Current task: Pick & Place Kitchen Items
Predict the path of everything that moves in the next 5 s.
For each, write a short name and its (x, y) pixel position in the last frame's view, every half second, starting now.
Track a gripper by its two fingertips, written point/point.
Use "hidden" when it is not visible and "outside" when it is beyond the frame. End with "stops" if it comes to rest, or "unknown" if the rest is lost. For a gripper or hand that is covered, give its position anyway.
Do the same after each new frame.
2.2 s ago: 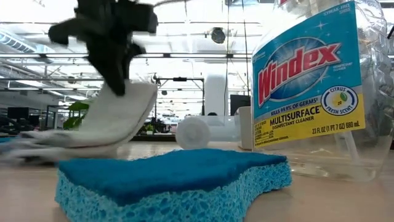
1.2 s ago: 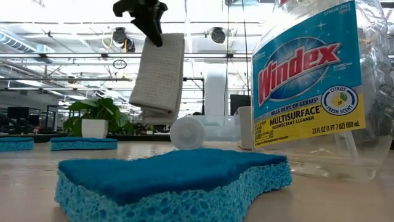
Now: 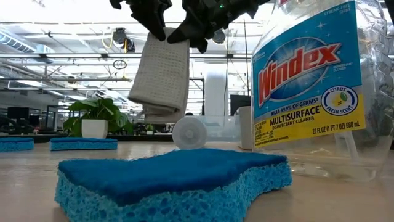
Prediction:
white folded towel: (161, 76) (172, 55) hidden hidden hidden hidden hidden hidden hidden hidden hidden
robot's left gripper: (166, 40)/(165, 40) (167, 22)/(166, 21) (160, 15)/(161, 14) stops
robot's right gripper: (171, 50)/(172, 54) (183, 34)/(183, 34) (230, 31)/(230, 31) (285, 50)/(285, 50) (261, 75)/(261, 75) (281, 100)/(282, 100) (286, 86)/(286, 86) (265, 62)/(265, 62) (274, 84)/(274, 84) (288, 91)/(288, 91) (299, 108)/(300, 108)

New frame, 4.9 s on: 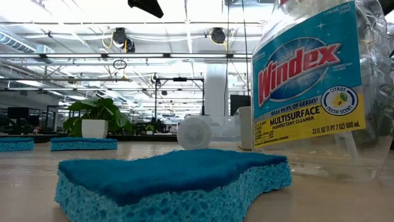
robot's left gripper: (161, 17)/(162, 16) (161, 17)/(162, 16) (161, 17)/(162, 16) (161, 17)/(162, 16) (161, 17)/(162, 16) (161, 17)/(162, 16) (163, 15)/(164, 14) outside (178, 81)/(181, 80) (197, 117)/(200, 116) (195, 122)/(206, 117)
robot's right gripper: (299, 104)/(299, 104) (301, 110)/(304, 109) (287, 94)/(298, 92) (265, 84)/(272, 88) (258, 77)/(261, 83) (257, 75)/(258, 80) stops

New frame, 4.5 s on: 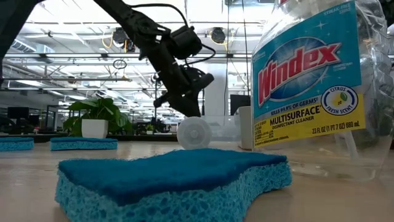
light blue air freshener can: (194, 133) (192, 133) (189, 133) (169, 133) (153, 133) (159, 117) (169, 98) (177, 96) (184, 99) (191, 102) (190, 103)
blue sponge: (84, 144) (84, 144) (84, 144) (79, 144) (71, 144) stops
robot's left gripper: (197, 117)/(200, 116) (195, 122)/(206, 117) (198, 134)/(212, 128) (192, 144)/(202, 139) (192, 146)/(200, 143) (192, 146)/(200, 142) (201, 96)/(207, 94) (197, 29)/(202, 27) (194, 61)/(198, 59) (195, 70)/(200, 69) (192, 76)/(198, 75)

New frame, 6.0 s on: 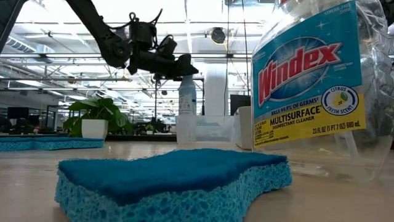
clear spray bottle with white trigger: hidden hidden hidden hidden hidden hidden hidden hidden hidden (254, 42) (227, 49)
robot's left gripper: (187, 71)/(198, 69) (182, 52)/(192, 49) (179, 45)/(187, 40) (182, 49)/(189, 43) (179, 58)/(186, 51) (177, 62)/(184, 55) stops
robot's right gripper: (254, 71)/(256, 76) (254, 71)/(256, 76) (258, 59)/(258, 65) outside outside outside outside/(297, 2) outside outside outside (243, 19)/(244, 21)

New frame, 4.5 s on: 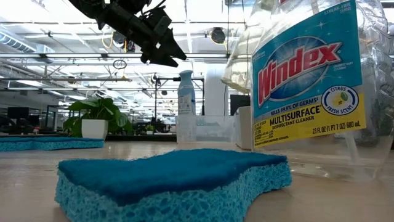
light blue air freshener can: (187, 107) (187, 107) (187, 107) (187, 107) (191, 107) (195, 107) stops
clear spray bottle with white trigger: (254, 42) (227, 49) (229, 71) (231, 92) (227, 95) (224, 98) (217, 100) stops
robot's right gripper: outside (243, 19)/(244, 21) (244, 46)/(245, 48) (241, 64)/(242, 65) (231, 63)/(232, 64) (228, 72)/(229, 73) (215, 69)/(218, 71) (203, 61)/(206, 63) (216, 45)/(220, 47) (229, 73)/(229, 73) (223, 73)/(223, 73)

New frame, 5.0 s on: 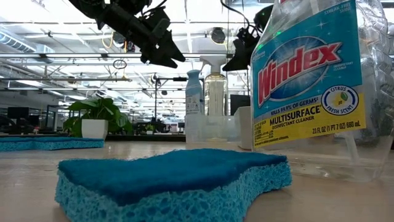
clear spray bottle with white trigger: (215, 100) (215, 99) (214, 99) (211, 99) (210, 99) (205, 101) (204, 104) (203, 113) stops
robot's left gripper: (177, 65)/(185, 60) (177, 66)/(184, 60) (177, 66)/(185, 60) (177, 66)/(185, 60) (177, 66)/(185, 60) (178, 65)/(185, 59) (177, 65)/(185, 59) (167, 78)/(173, 76) (168, 89)/(172, 93) (170, 97)/(174, 100) (170, 93)/(172, 94)
robot's right gripper: (223, 73)/(223, 73) (222, 74)/(224, 76) (217, 73)/(221, 78) (213, 68)/(217, 72) (213, 69)/(216, 74) (207, 67)/(211, 68) (206, 70)/(210, 72) (208, 74)/(212, 75) stops

